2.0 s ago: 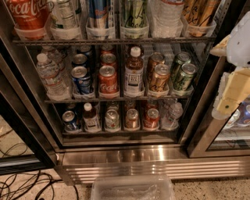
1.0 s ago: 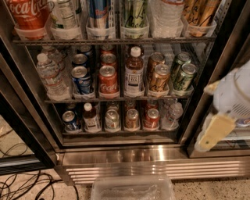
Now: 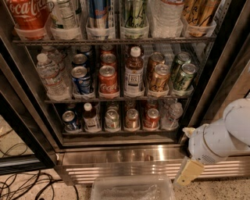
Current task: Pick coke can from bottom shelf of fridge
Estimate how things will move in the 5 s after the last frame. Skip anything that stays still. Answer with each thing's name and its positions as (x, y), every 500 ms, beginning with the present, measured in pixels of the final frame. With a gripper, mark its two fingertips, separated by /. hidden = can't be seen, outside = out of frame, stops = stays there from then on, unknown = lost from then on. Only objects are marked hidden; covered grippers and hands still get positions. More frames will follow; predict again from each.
robot gripper: (177, 186)/(183, 130) (172, 187)/(184, 135) (164, 188)/(181, 143) (156, 175)/(177, 135) (149, 168)/(175, 132) (144, 164)/(174, 133) (137, 158)/(175, 136) (138, 151)/(178, 133) (139, 147)/(177, 131) (140, 144)/(173, 131) (141, 141)/(170, 130)

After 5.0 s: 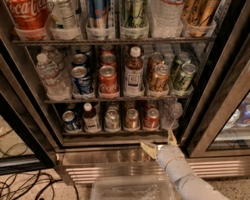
robot gripper: (141, 141)/(170, 130) (139, 138)/(167, 128) (138, 133)/(164, 125) (139, 130)/(162, 122) (141, 128)/(162, 120) (141, 126)/(161, 119) (142, 125)/(162, 118) (142, 122)/(162, 115) (142, 120)/(162, 115) stops

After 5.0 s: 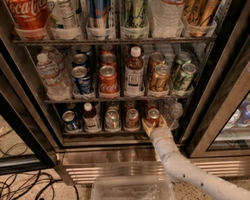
red coke can: (152, 119) (152, 119) (152, 117) (154, 117) (158, 119) (166, 124) (173, 121) (171, 119) (168, 123) (161, 131) (150, 146)
red coke can: (150, 108) (150, 108) (150, 108) (151, 109) (151, 111) (151, 119) stops
robot gripper: (143, 119)/(161, 115) (143, 119)/(160, 115) (143, 118)/(161, 114) (144, 118)/(163, 113) (148, 121)/(167, 115) (157, 127)/(176, 119) (163, 125)/(181, 115) (161, 124)/(179, 112) (158, 129)/(176, 115) (151, 139)/(169, 122) (140, 156)/(156, 134)

